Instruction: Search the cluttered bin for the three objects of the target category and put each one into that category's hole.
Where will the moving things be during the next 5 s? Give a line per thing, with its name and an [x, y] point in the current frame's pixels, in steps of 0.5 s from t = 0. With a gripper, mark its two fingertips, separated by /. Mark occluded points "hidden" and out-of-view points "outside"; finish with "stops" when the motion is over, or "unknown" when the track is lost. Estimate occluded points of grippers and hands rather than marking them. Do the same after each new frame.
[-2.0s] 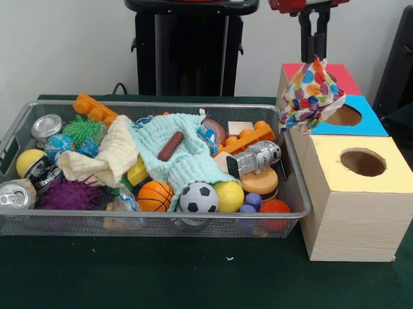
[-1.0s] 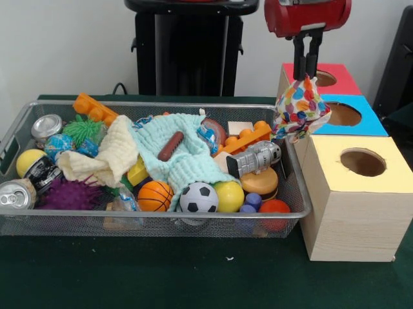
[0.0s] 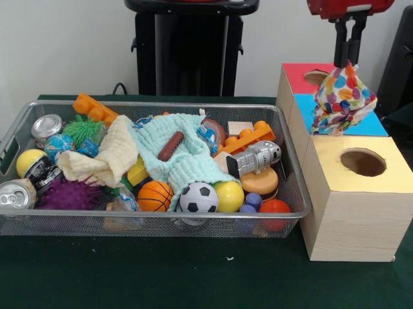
crumpled polka-dot paper: [343, 101] [357, 104] [359, 111] [365, 113] [379, 111] [375, 114] [361, 122] [360, 128] [366, 129] [364, 131] [364, 136]
gripper: [342, 67]/[342, 67] [355, 71]/[355, 71] [359, 79]/[359, 79] [369, 78]/[369, 78] [384, 73]/[384, 73] [375, 75]/[375, 75] [358, 87]/[358, 87] [363, 93]/[363, 93] [371, 95]/[371, 95] [366, 97]/[366, 97] [364, 104]/[364, 104]

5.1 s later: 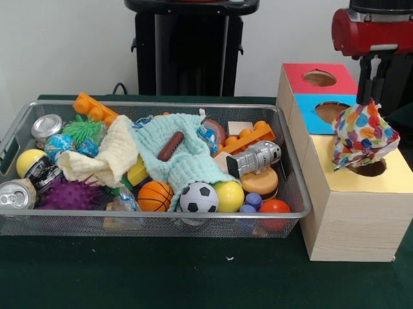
crumpled polka-dot paper: [365, 136] [370, 138] [380, 139] [384, 142] [380, 144] [377, 145] [375, 146] [377, 146] stops
gripper: [364, 104]/[364, 104] [369, 104]/[369, 104] [385, 105]/[385, 105] [393, 109]/[393, 109] [384, 113]/[384, 113] [379, 114]/[379, 114] [370, 116]/[370, 116] [386, 116]/[357, 119] stops

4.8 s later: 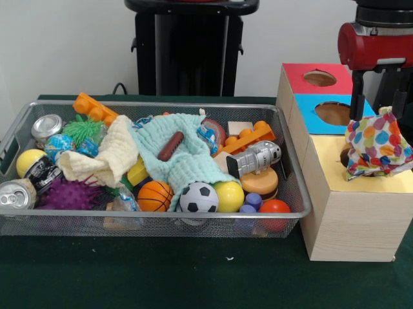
gripper: [387, 117]/[357, 119] [387, 117]/[357, 119] [388, 115]/[359, 117] [397, 98]/[367, 100] [387, 83]/[384, 83] [384, 83]/[384, 83] [379, 93]/[379, 93] [375, 110]/[375, 110] [371, 121]/[371, 121] [374, 131]/[374, 131] [376, 140]/[376, 140]

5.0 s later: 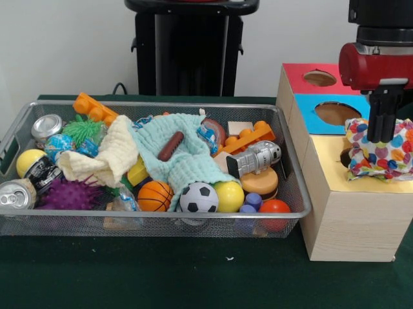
crumpled polka-dot paper: [383, 148] [383, 148] [383, 148] [383, 148] [383, 148] [383, 148] [383, 148] [384, 150] [384, 150] [380, 148] [375, 146]
gripper: [376, 140]/[376, 140] [376, 142]/[376, 142] [377, 142]/[377, 142] [380, 141]/[380, 141] [379, 140]/[379, 140] [375, 137]/[375, 137] [374, 137]/[374, 137] [386, 138]/[386, 138] [387, 138]/[387, 138] [383, 139]/[383, 139] [374, 144]/[374, 144]

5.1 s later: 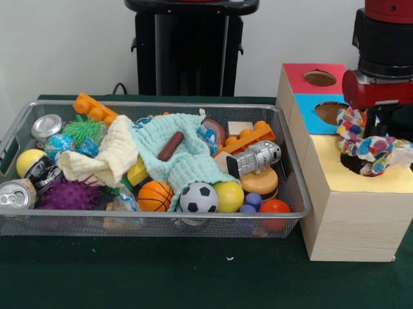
crumpled polka-dot paper: [374, 145] [363, 146] [356, 149] [361, 160] [362, 165] [361, 161] [359, 154] [359, 154] [359, 154] [360, 156] [361, 160]
gripper: [370, 145]/[370, 145] [357, 146]/[357, 146] [348, 158]/[348, 158] [347, 197]/[347, 197] [347, 207]/[347, 207] [345, 196]/[345, 196] [350, 124]/[350, 124] [348, 95]/[348, 95] [349, 137]/[349, 137] [350, 158]/[350, 158] [352, 175]/[352, 175]

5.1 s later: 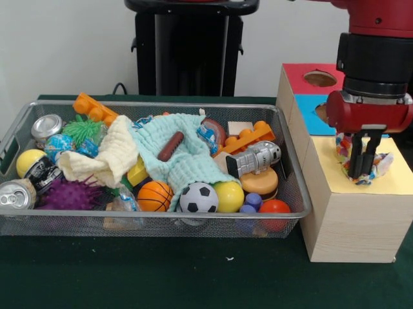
gripper: [354, 176]/[354, 176] [357, 177]/[357, 177] [357, 177]/[357, 177] [357, 177]/[357, 177] [357, 178]/[357, 178] [356, 177]/[356, 177] [353, 172]/[353, 172] [351, 157]/[351, 157] [366, 160]/[366, 160] [361, 170]/[361, 170] [359, 193]/[359, 193]

